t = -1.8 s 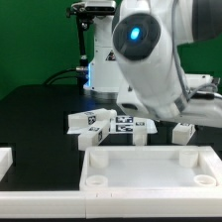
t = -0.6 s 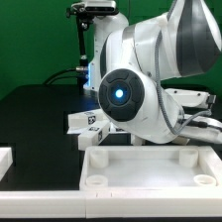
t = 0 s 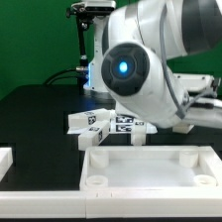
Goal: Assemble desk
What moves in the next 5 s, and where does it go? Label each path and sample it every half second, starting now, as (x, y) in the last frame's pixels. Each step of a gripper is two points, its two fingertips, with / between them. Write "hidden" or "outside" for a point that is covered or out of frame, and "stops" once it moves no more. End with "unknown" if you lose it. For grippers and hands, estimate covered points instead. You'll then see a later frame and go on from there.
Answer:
white desk leg: (185, 123) (186, 110) (189, 96) (200, 98) (207, 106) (207, 112) (207, 119) (206, 125) (207, 132) (209, 135) (211, 137)
gripper: (177, 123)/(190, 125) (177, 109)/(192, 109) (171, 84)/(188, 80) (187, 83)/(206, 80) (196, 84)/(216, 80) (199, 88)/(218, 86) (200, 91)/(218, 88) (199, 95)/(217, 92) (198, 108)/(216, 105) (199, 110)/(218, 108) (200, 111)/(219, 109)

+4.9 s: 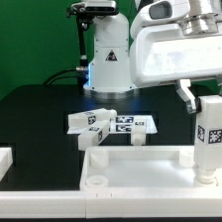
white desk leg: (211, 137) (210, 140) (210, 143) stops
gripper: (201, 111)/(219, 109) (197, 118)/(215, 116) (201, 119)/(219, 117) (193, 120)/outside (194, 120)/outside (189, 127)/outside (199, 124)/(219, 122) (204, 122)/outside (213, 122)/outside (202, 121)/outside (192, 124)/outside

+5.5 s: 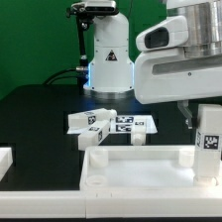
gripper: (192, 128)/outside (198, 127)/(219, 128) (212, 127)/(220, 132) (200, 122)/outside (194, 124)/outside (195, 125)/outside (197, 124)/(218, 124) (208, 123)/outside (218, 123)/outside (201, 120)/outside (186, 128)/outside

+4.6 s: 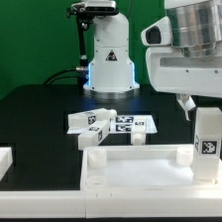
gripper: (199, 121)/outside (185, 131)/outside (197, 131)/outside (198, 132)/(215, 135) (204, 131)/(215, 136) (194, 129)/outside (189, 134)/outside (198, 132)/outside (201, 131)/(217, 135) (209, 130)/(218, 136) (208, 130)/outside

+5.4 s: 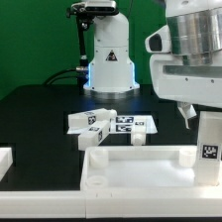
white desk top: (152, 170) (152, 168) (152, 167) (152, 169) (152, 170) (152, 170) (152, 170) (152, 170) (152, 170) (152, 169) (150, 165)
gripper: (198, 130)/outside (194, 133)/outside (204, 134)/outside (206, 132)/(219, 138) (212, 133)/(216, 140) (219, 134)/(215, 141) (211, 123)/outside (194, 125)/outside (202, 128)/outside (207, 129)/(219, 135) (216, 129)/(216, 136)

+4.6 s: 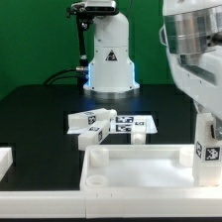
white desk leg: (208, 151) (206, 150) (204, 150) stops
white desk top: (152, 169) (150, 164) (149, 168) stops
gripper: (212, 129)/(220, 136) (216, 129)/(215, 137) (220, 109)/(220, 121) (219, 97)/outside (195, 81)/(216, 86) (193, 80)/outside (159, 94)/(195, 93) (156, 96)/(196, 92) (132, 119)/(167, 115) (126, 126)/(158, 124) (122, 132)/(153, 131)

